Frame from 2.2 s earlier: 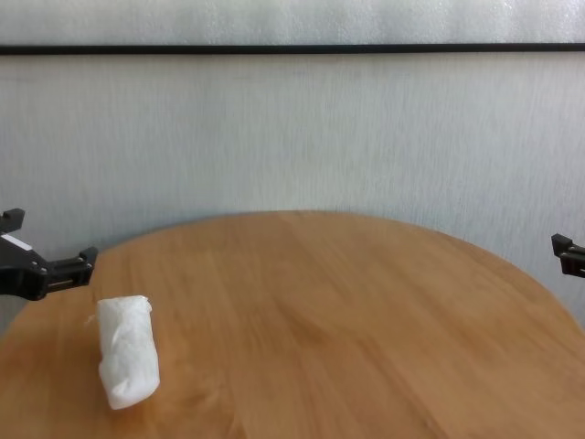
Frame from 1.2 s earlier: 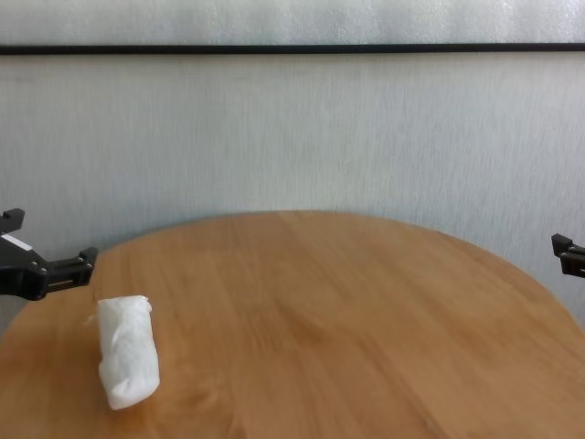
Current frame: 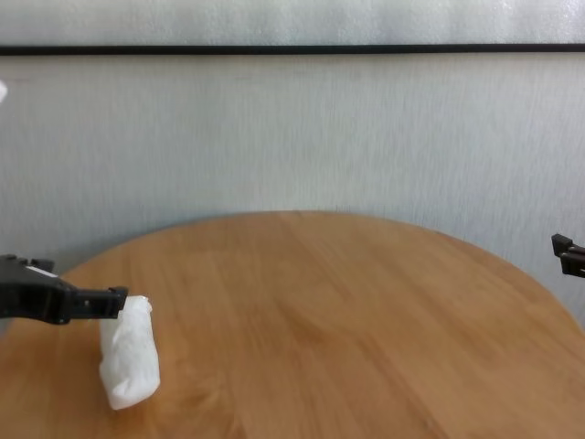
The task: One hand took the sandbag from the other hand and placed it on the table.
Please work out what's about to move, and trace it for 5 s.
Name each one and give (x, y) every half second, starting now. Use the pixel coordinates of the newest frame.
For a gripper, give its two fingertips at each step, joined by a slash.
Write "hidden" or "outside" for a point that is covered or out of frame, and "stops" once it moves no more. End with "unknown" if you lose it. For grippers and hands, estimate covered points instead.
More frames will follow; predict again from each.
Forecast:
robot's left gripper: (46, 246)/(116, 271) (50, 284)/(128, 297) (67, 297)/(149, 307) (81, 311)/(162, 320) (85, 326)/(166, 337) (85, 330)/(165, 341) (90, 332)/(168, 343) (91, 333)/(169, 343) (87, 337)/(165, 346) (83, 339)/(161, 348) (79, 342)/(157, 349)

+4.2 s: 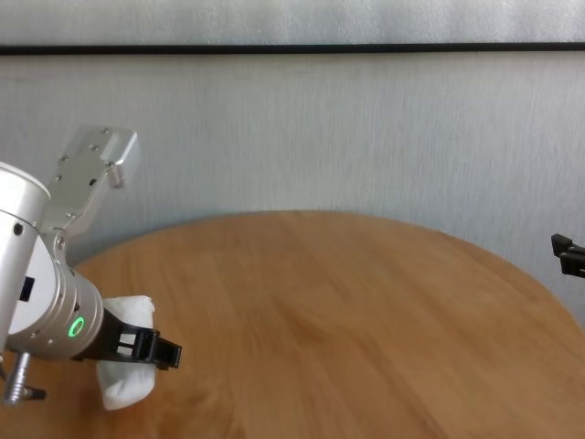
white sandbag: (126, 351) (125, 352) (125, 352) (123, 352) (118, 353) (116, 352) (116, 352) (118, 343) (177, 274) (269, 224) (361, 173)
robot's left gripper: (86, 338)/(164, 348) (82, 340)/(160, 349) (79, 343)/(157, 349) (85, 343)/(152, 349) (95, 344)/(143, 349) (99, 344)/(139, 348) (100, 344)/(139, 347) (107, 327)/(146, 332) (162, 255)/(200, 263) (261, 169)/(297, 185) (348, 138)/(386, 159)

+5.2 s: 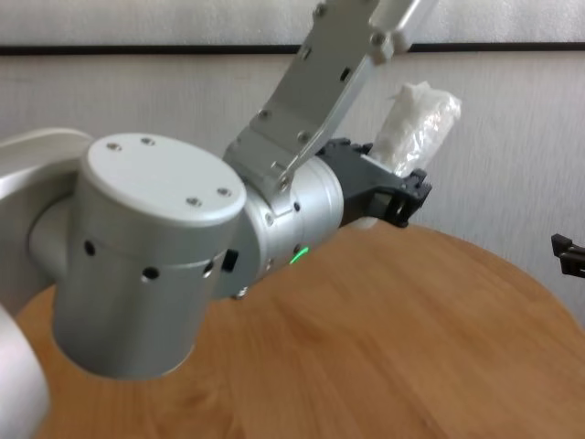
white sandbag: (398, 153) (391, 152) (386, 151) stops
robot's right gripper: (549, 244)/outside (549, 244)/outside (548, 240)/outside (539, 206)/outside (512, 167)/(581, 140) (480, 129)/(541, 122) (451, 100)/(497, 122) (410, 99)/(447, 134) (388, 99)/(422, 136) (379, 104)/(412, 141) (371, 109)/(404, 146)

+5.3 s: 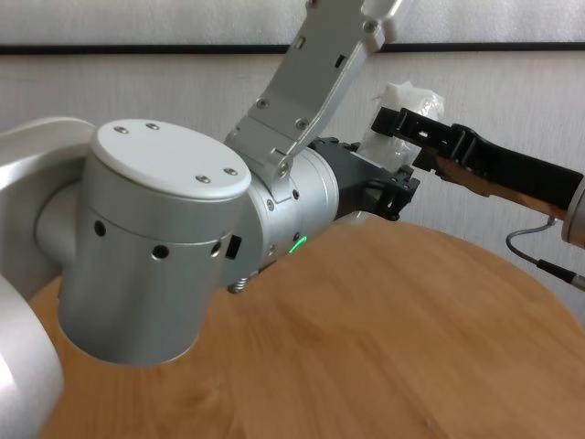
white sandbag: (386, 151) (386, 151) (386, 152) (386, 154) (387, 155) (387, 154) (388, 153) (389, 152) (390, 153) (397, 157) (412, 155)
robot's left gripper: (367, 133)/(406, 152) (367, 133)/(406, 152) (367, 133)/(406, 152) (367, 133)/(406, 152) (367, 133)/(406, 152) (367, 133)/(406, 152) (367, 132)/(406, 152) (366, 132)/(408, 153) (358, 128)/(417, 157) (350, 124)/(425, 162) (338, 120)/(416, 159)
robot's right gripper: (371, 112)/(404, 149) (371, 113)/(404, 149) (373, 114)/(401, 145) (376, 118)/(397, 141) (377, 119)/(397, 141) (378, 118)/(397, 140) (378, 117)/(396, 139) (378, 115)/(396, 138) (379, 114)/(398, 136) (387, 118)/(408, 138) (403, 116)/(426, 136)

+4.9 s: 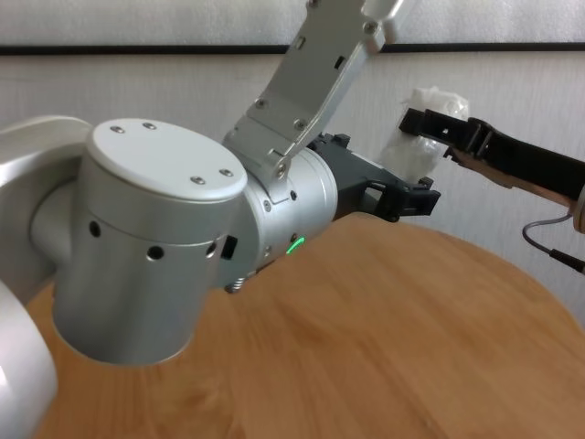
white sandbag: (409, 155) (424, 155) (460, 170) (469, 203) (478, 236) (488, 271) (485, 286) (482, 295) (471, 300) (452, 305) (452, 305)
robot's left gripper: (343, 122)/(420, 161) (308, 106)/(385, 142) (270, 99)/(347, 132) (249, 107)/(325, 141) (250, 107)/(325, 142) (252, 106)/(328, 140) (253, 105)/(329, 140) (253, 105)/(329, 139) (253, 105)/(329, 139) (253, 105)/(329, 139) (234, 103)/(311, 136)
robot's right gripper: (400, 116)/(422, 136) (418, 121)/(443, 138) (447, 141)/(474, 154) (462, 167)/(491, 176) (457, 199)/(486, 203) (460, 238)/(489, 237) (456, 260)/(484, 256) (454, 271)/(481, 264) (450, 272)/(484, 263) (445, 271)/(489, 261) (430, 241)/(476, 228)

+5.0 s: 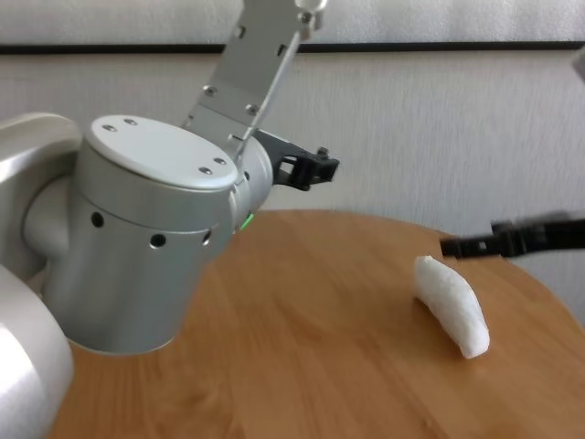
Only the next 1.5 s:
robot's left gripper: (234, 103)/(311, 136) (183, 103)/(262, 134) (147, 102)/(228, 133) (142, 103)/(222, 134)
robot's right gripper: (430, 241)/(476, 228) (378, 188)/(424, 169) (318, 172)/(365, 151) (302, 177)/(350, 154)

